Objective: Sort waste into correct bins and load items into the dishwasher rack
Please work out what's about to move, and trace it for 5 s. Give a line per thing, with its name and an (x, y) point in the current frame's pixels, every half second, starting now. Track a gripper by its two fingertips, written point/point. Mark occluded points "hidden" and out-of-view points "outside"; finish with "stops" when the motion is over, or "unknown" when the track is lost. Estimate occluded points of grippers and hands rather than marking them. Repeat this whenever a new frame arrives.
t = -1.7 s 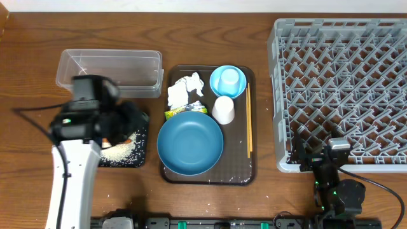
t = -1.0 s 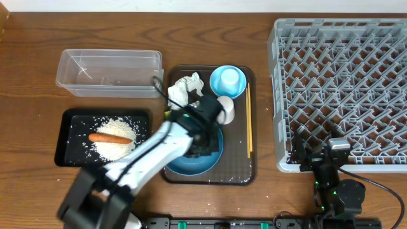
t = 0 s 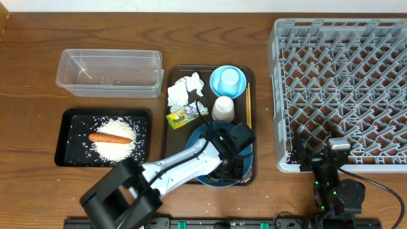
robot's left gripper: (229, 180)/(230, 180) (192, 130)/(213, 124) (179, 106)/(206, 99) (183, 112)/(207, 102) (192, 114)/(202, 108) (197, 104)/(198, 104) (187, 109)/(205, 96) (190, 120)/(205, 106) (201, 122)/(212, 111) (204, 116)/(204, 116) (205, 109)/(206, 109)

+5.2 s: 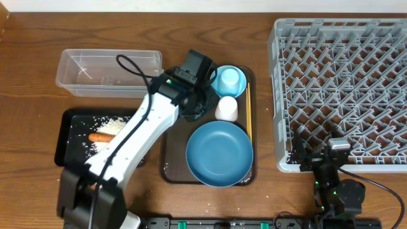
yellow snack wrapper: hidden hidden (110, 60) (118, 75) (120, 78) stops
robot's left gripper: (207, 104)/(208, 104) (187, 80)/(188, 79) (135, 52)/(136, 51) (129, 65)/(145, 50) (171, 79)/(191, 62) (170, 78)/(192, 62) (172, 82)/(195, 72) (178, 82)/(197, 74) (188, 81)/(195, 79) (193, 82)/(194, 82) (185, 60)/(185, 59)

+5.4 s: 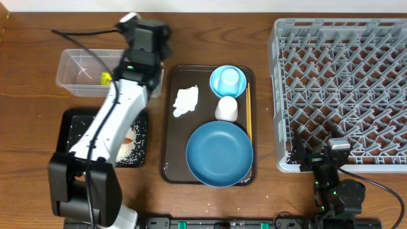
yellow snack wrapper: (120, 78) hidden (113, 79) (113, 79) (113, 79) (113, 79) hidden hidden hidden (111, 80) (111, 80)
larger crumpled white tissue: (186, 101) (186, 101) (186, 101) (185, 102) (185, 103) (184, 102) hidden hidden hidden (123, 80) (123, 80)
robot's left gripper: (145, 42)/(146, 41) (116, 64)/(135, 47) (164, 82)/(188, 70) (172, 96)/(197, 89) (176, 104)/(190, 102) (184, 93)/(185, 93) (144, 53)/(145, 52) (103, 71)/(125, 58) (93, 103)/(117, 84) (81, 154)/(108, 131) (87, 185)/(111, 158)

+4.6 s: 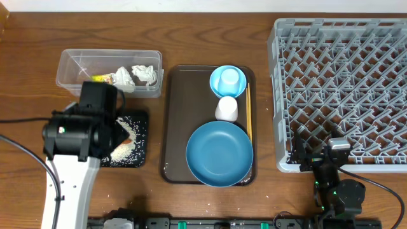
robot's left gripper: (83, 160)/(109, 137) (87, 188)/(112, 159) (87, 173)/(107, 140) (63, 192)/(71, 155) (64, 195)/(72, 159) stops
robot's right gripper: (296, 131)/(330, 129) (296, 131)/(330, 129) (296, 131)/(330, 129) (296, 131)/(330, 129) (296, 131)/(330, 129) (296, 131)/(330, 129) (270, 148)/(291, 135) (269, 165)/(273, 146) (276, 128)/(293, 129) (245, 130)/(279, 125) (196, 158)/(226, 146)

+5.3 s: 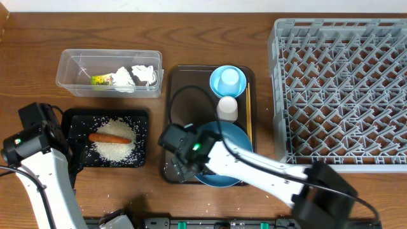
large blue plate: (219, 154) (219, 154) (223, 153) (230, 132) (277, 89) (363, 34) (349, 13) (332, 22) (330, 27) (330, 31) (334, 37)
robot's right gripper: (184, 170)/(208, 158) (190, 171)/(203, 165) (195, 165)/(195, 165) (183, 154)/(183, 154) (262, 77)/(262, 77) (351, 33)/(351, 33) (343, 11)/(343, 11) (332, 24)/(332, 24) (330, 30)/(330, 30) (329, 31)/(329, 31) (342, 34)/(343, 35)

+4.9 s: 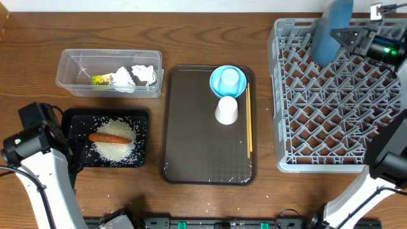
large blue plate: (332, 32) (342, 60) (341, 59) (341, 59) (344, 67) stops
robot's right gripper: (335, 33)/(335, 33) (356, 37)/(369, 51) (406, 19)/outside (359, 36)/(359, 36) (363, 49)/(363, 49) (355, 26)/(381, 35) (251, 57)/(283, 55) (212, 94)/(243, 90) (217, 107)/(243, 104) (217, 108)/(233, 107) (239, 79)/(258, 79)

